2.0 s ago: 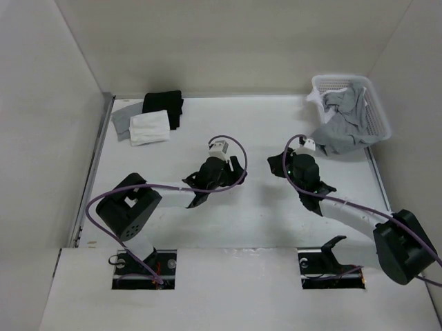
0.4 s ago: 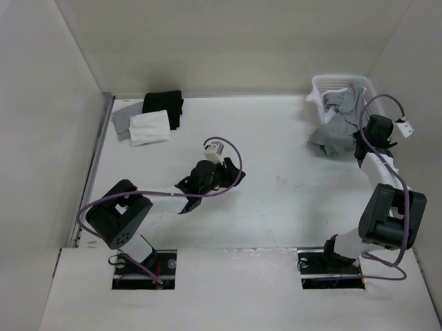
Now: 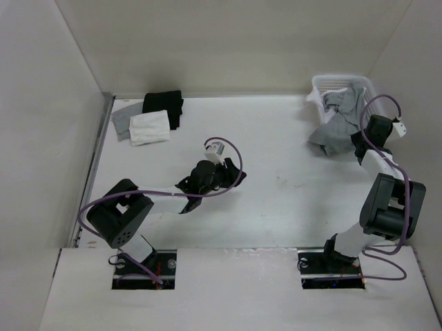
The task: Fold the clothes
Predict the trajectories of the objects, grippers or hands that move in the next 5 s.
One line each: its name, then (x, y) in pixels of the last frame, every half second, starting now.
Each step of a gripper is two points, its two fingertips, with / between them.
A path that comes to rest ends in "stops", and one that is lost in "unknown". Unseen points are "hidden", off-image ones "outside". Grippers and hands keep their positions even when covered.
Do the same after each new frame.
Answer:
grey tank top: (343, 124) (332, 112) (310, 113) (260, 145) (229, 83) (233, 154) (235, 158) (226, 160) (221, 161) stops
robot's left gripper: (238, 173)/(246, 174) (234, 170)/(242, 170) (213, 161)/(220, 159) (193, 157)/(199, 153) (192, 157)/(198, 153) (191, 159)/(198, 155) (218, 178)/(226, 176) (215, 167)/(217, 166) (193, 166)/(196, 165) (186, 203)/(194, 199) (188, 209)/(195, 206)
robot's right gripper: (358, 137)/(359, 137) (360, 87)/(360, 87) (372, 25)/(372, 25) (258, 43)/(258, 43) (249, 15)/(249, 15) (284, 106)/(284, 106) (293, 160)/(293, 160) (288, 168)/(288, 168) (277, 186)/(277, 186) stops

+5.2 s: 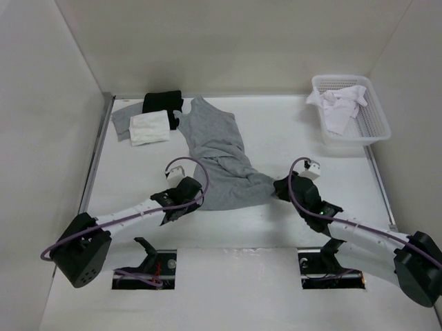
grey tank top: (221, 161) (217, 160) (209, 162) (202, 163) (209, 166) (218, 166) (215, 164) (215, 164) (215, 164) (216, 147) (216, 123)
robot's left gripper: (191, 204)/(193, 203) (171, 186)/(173, 185) (149, 175)/(151, 173) (165, 170)/(167, 169) (167, 165)/(169, 164) (164, 163)/(166, 162) (158, 162)/(160, 161) (159, 163)/(161, 162) (160, 163)/(162, 162) (162, 156)/(164, 155) (105, 95)/(107, 94)
robot's right gripper: (275, 182)/(275, 182) (270, 192)/(276, 194) (257, 208)/(265, 209) (213, 198)/(220, 199) (233, 180)/(233, 180) (248, 170)/(248, 170) (247, 160)/(255, 162) (246, 198)/(249, 198) (242, 195)/(243, 195) (253, 177)/(253, 177) (360, 81)/(360, 81)

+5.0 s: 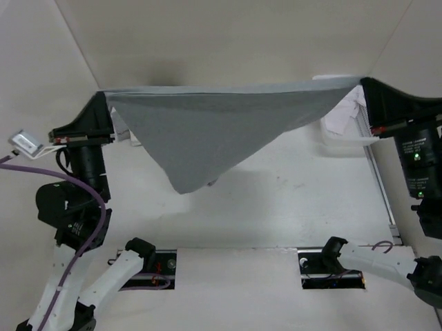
grey tank top: (216, 123) (221, 129) (222, 122) (225, 83) (229, 139) (225, 162) (222, 165) (228, 155) stops
robot's left gripper: (99, 92)/(101, 90) (126, 54)/(128, 52) (150, 47)/(153, 45) (126, 37)/(128, 35) (156, 157)/(159, 157) (162, 160)/(165, 158) (167, 114)/(169, 112) (175, 143)/(181, 139) (163, 186)/(171, 179) (167, 179)/(170, 176) (167, 179)/(169, 177)
robot's right gripper: (364, 74)/(364, 74) (318, 39)/(318, 39) (285, 35)/(285, 35) (329, 39)/(329, 39) (297, 169)/(297, 169) (276, 171)/(276, 171) (282, 115)/(282, 115) (273, 129)/(276, 130) (270, 176)/(275, 177) (276, 181)/(282, 185) (279, 188)/(284, 192)

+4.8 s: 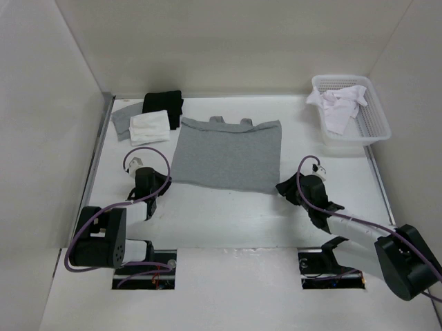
grey tank top: (228, 155) (227, 156) (227, 156) (227, 156) (225, 160) (226, 187) (228, 189) (230, 168) (229, 175) (229, 179) (230, 180)
robot's left gripper: (167, 179)/(169, 177) (166, 180)/(167, 179) (166, 181)/(167, 179) (166, 180)/(167, 179) (161, 154)/(163, 153) (131, 137)/(133, 136) (169, 150)/(170, 149) (171, 132)/(172, 130) (165, 159)/(166, 158) (164, 187)/(168, 184) (178, 177)/(183, 174)
robot's right gripper: (277, 185)/(283, 189) (279, 190)/(284, 194) (275, 190)/(278, 193) (275, 191)/(275, 191) (281, 168)/(281, 168) (327, 145)/(327, 145) (288, 143)/(288, 143) (286, 128)/(286, 128) (293, 160)/(293, 160) (293, 185)/(296, 188) (284, 181)/(289, 187)

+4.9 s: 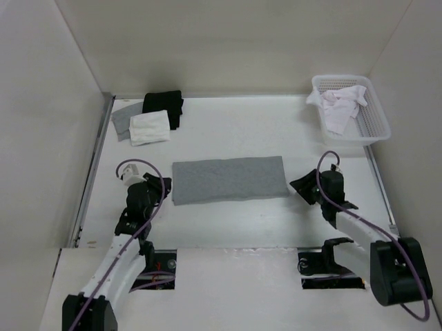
grey tank top: (229, 180) (234, 180) (238, 179) (229, 180) (217, 182) stops
robot's left gripper: (165, 182)/(169, 179) (182, 165)/(186, 162) (200, 166)/(205, 164) (197, 161)/(201, 159) (178, 157)/(183, 154) (194, 167)/(199, 164) (207, 179)/(209, 178) (174, 192)/(176, 191) (186, 185)/(192, 182) (172, 177)/(180, 172) (162, 185)/(172, 177)
robot's right gripper: (290, 183)/(296, 189) (279, 180)/(280, 181) (289, 169)/(289, 169) (250, 162)/(250, 162) (198, 179)/(199, 179) (222, 172)/(222, 172) (224, 178)/(224, 178) (228, 172)/(228, 172) (227, 166)/(227, 166) (229, 158)/(233, 160) (272, 151)/(282, 157)

